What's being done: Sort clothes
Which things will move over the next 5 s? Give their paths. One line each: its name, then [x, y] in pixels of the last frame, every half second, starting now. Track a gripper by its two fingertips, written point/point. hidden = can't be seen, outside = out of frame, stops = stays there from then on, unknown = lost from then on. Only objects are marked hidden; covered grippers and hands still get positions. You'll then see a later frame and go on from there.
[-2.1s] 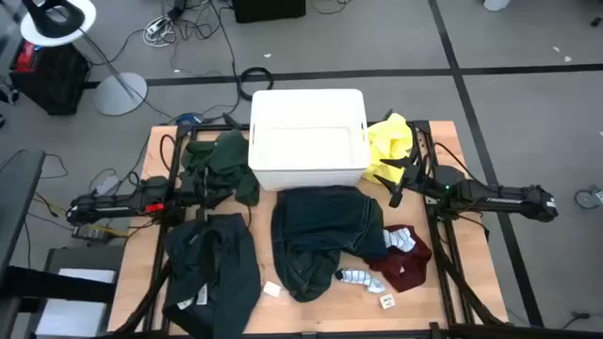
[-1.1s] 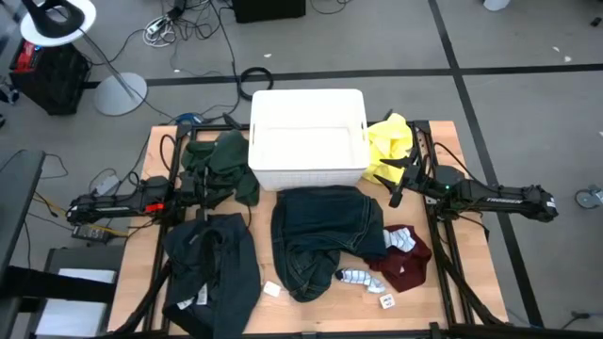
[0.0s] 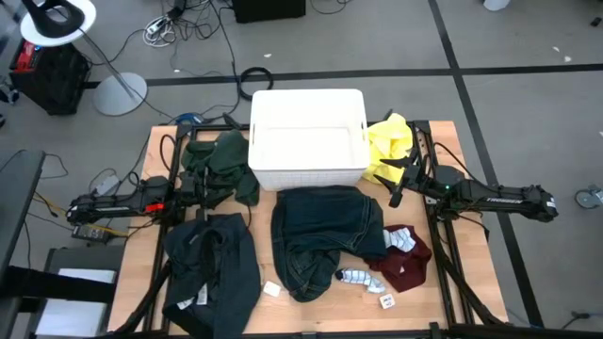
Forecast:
robot's left gripper: [233, 186]/[233, 194] [233, 186]/[233, 194] [233, 186]/[233, 194] [233, 186]/[233, 194] [233, 186]/[233, 194] [233, 186]/[233, 194] [233, 186]/[233, 193] [231, 184]/[230, 192] [232, 190]/[230, 197] [232, 197]/[231, 202] [210, 162]/[210, 170]

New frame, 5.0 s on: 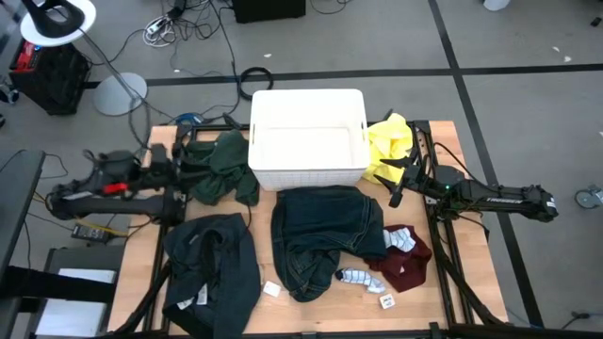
robot's left gripper: [212, 164]/[211, 172] [190, 134]/[193, 140] [192, 158]/[197, 161] [200, 164]/[206, 168] [208, 146]/[214, 150] [206, 135]/[212, 139] [198, 143]/[210, 150] [206, 143]/[219, 150] [215, 146]/[226, 153] [213, 174]/[220, 178] [214, 174]/[214, 174]

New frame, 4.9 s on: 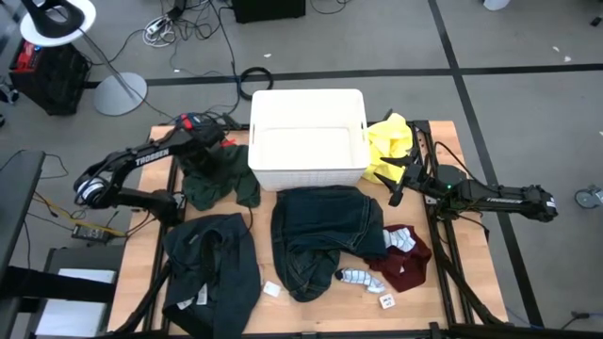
dark green garment: [220, 174] [220, 169] [214, 161] [203, 150] [206, 131] [220, 95] [258, 95] [267, 111] [274, 131] [283, 137] [292, 143]
robot's left gripper: [214, 176]/[215, 176] [205, 156]/[206, 156] [190, 138]/[190, 138] [177, 127]/[178, 127] [185, 111]/[185, 111] [198, 62]/[198, 62] [230, 51]/[230, 51] [251, 80]/[252, 80] [270, 107]/[270, 108] [289, 128]/[290, 129] [294, 134]/[297, 138]

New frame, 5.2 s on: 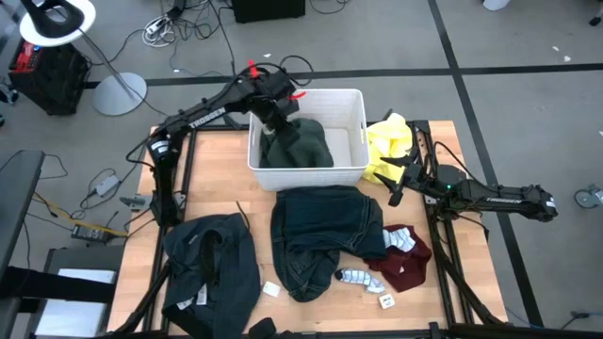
robot's left gripper: [288, 131]/[291, 135] [263, 113]/[266, 119] [216, 138]/[219, 142] [198, 170]/[200, 173] [197, 176]/[204, 182] [201, 188]/[210, 195] [206, 206]/[211, 213] [210, 221]/[216, 228] [210, 227]/[216, 234] [206, 229]/[211, 236] [219, 243]/[219, 243]

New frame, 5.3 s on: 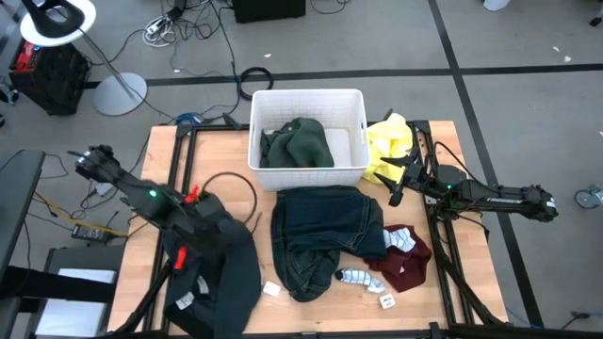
dark navy trousers: [213, 276] [220, 257] [229, 229] [236, 199] [224, 147] [234, 126] [285, 97] [305, 106] [304, 132] [304, 138] [303, 143]
robot's left gripper: [221, 232]/[221, 232] [220, 215]/[220, 215] [213, 191]/[213, 191] [197, 138]/[197, 138] [171, 73]/[171, 73] [190, 25]/[190, 25] outside [294, 13]/[294, 13] [308, 84]/[308, 84] [300, 127]/[300, 127] [295, 136]/[297, 140]

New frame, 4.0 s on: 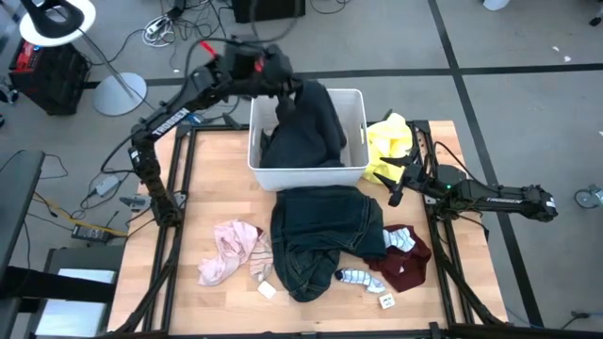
dark navy trousers: [304, 132] [304, 138] [303, 143] stops
robot's left gripper: [308, 84]/[308, 84] [300, 127]/[300, 127] [295, 136]/[297, 140] [291, 129]/[294, 136] [282, 132]/[286, 138] [281, 126]/[286, 131] [263, 139]/[268, 146] [261, 164]/[264, 174] [262, 199]/[263, 209] [239, 213]/[238, 222] [223, 210]/[220, 218]
robot's right gripper: [374, 172]/[380, 158] [374, 172]/[380, 158] [374, 172]/[380, 158] [374, 172]/[380, 158] [374, 172]/[380, 158] [374, 172]/[380, 158] [376, 168]/[382, 154] [384, 157]/[391, 143] [360, 163]/[365, 146] [327, 190]/[329, 173] [311, 218]/[314, 201]

